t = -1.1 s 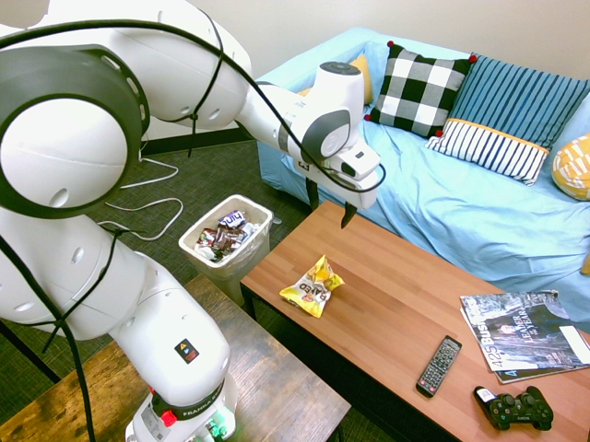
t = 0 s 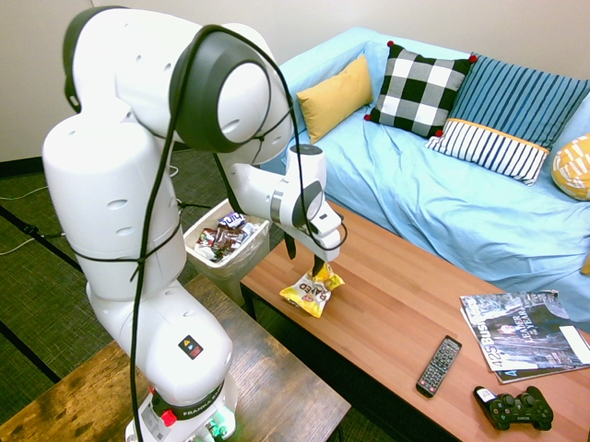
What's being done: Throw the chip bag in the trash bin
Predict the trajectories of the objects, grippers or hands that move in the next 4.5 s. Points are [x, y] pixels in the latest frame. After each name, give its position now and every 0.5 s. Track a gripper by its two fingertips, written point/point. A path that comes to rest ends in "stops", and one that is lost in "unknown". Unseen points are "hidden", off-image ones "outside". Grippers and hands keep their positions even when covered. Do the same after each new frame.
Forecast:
yellow chip bag: [313, 288] [313, 288] [313, 288] [309, 276] [305, 263] [276, 239] [244, 214] [228, 200] [232, 204] [239, 222]
gripper: [315, 273]/[295, 257] [320, 287]/[302, 271] [323, 294]/[307, 278] [325, 291]/[315, 280] [319, 263]/[315, 260] [268, 205]/[268, 204] [235, 194]/[235, 194] [233, 198]/[233, 198] [239, 198]/[237, 198] [244, 199]/[233, 196]

